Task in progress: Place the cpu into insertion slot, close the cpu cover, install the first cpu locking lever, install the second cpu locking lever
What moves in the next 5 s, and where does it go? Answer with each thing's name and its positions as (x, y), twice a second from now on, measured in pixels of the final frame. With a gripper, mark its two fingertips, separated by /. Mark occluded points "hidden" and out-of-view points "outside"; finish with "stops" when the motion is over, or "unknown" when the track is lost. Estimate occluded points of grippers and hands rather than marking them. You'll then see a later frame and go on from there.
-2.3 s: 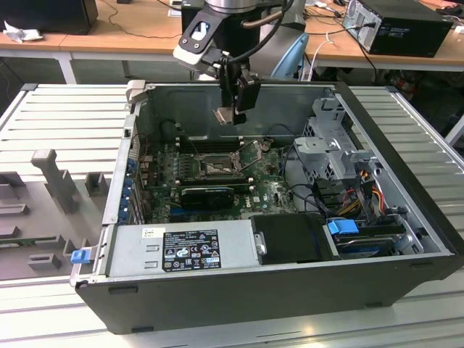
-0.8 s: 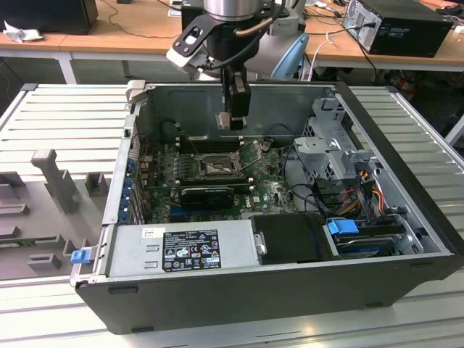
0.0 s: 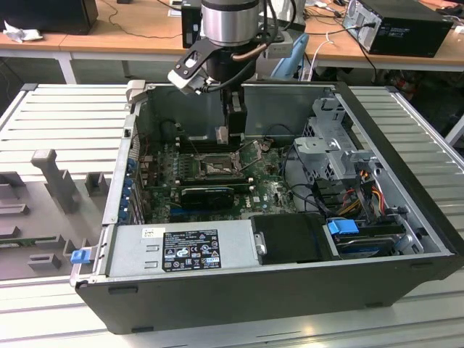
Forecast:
square silver CPU: (228, 134) (228, 140) (227, 145) (227, 150) (227, 153) (227, 157) (224, 159) (222, 160) (220, 161) stops
gripper: (234, 146)/(231, 130) (233, 150)/(230, 135) (233, 157)/(230, 142) (232, 161)/(229, 145) (232, 163)/(229, 147) (231, 168)/(229, 153) (228, 170)/(226, 155) (226, 169)/(223, 154) (223, 171)/(221, 156) stops

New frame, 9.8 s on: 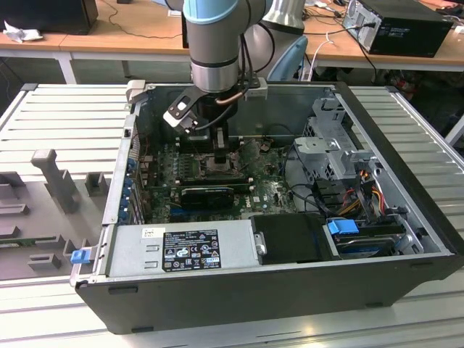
gripper: (221, 164)/(221, 164) (221, 163)/(221, 163) (221, 162)/(221, 162) (224, 162)/(224, 162) (225, 162)/(225, 162) (225, 160)/(225, 160) (226, 159)/(226, 159) (226, 157)/(226, 157) (226, 154)/(226, 154) (227, 152)/(227, 151) (228, 150)/(228, 150)

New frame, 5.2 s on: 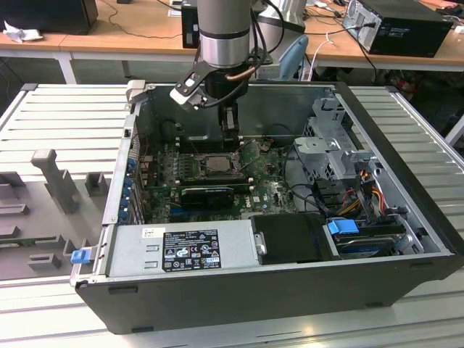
gripper: (229, 149)/(229, 149) (231, 149)/(231, 149) (232, 146)/(232, 146) (234, 146)/(234, 146) (236, 146)/(236, 146) (238, 146)/(238, 146) (239, 146)/(239, 146) (240, 146)/(240, 145) (242, 145)/(242, 145) (244, 145)/(244, 145) (246, 145)/(246, 145)

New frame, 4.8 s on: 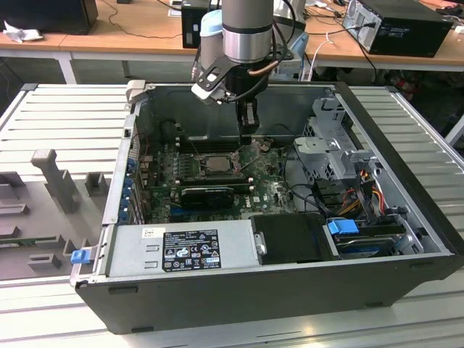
gripper: (245, 145)/(245, 145) (249, 145)/(249, 145) (253, 145)/(253, 145) (258, 145)/(257, 145) (262, 145)/(262, 145) (264, 147)/(264, 147) (271, 149)/(271, 149) (271, 152)/(271, 152) (265, 153)/(265, 153) stops

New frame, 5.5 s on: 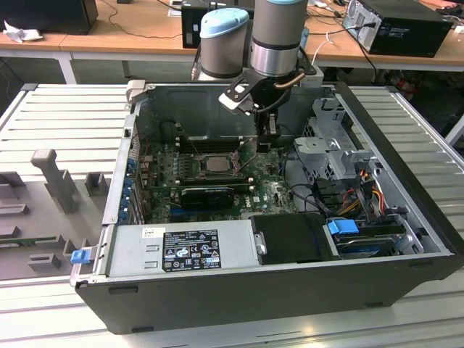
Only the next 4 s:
gripper: (262, 153)/(261, 153) (260, 153)/(260, 153) (259, 153)/(259, 153) (257, 153)/(257, 153) (256, 153)/(256, 153) stops

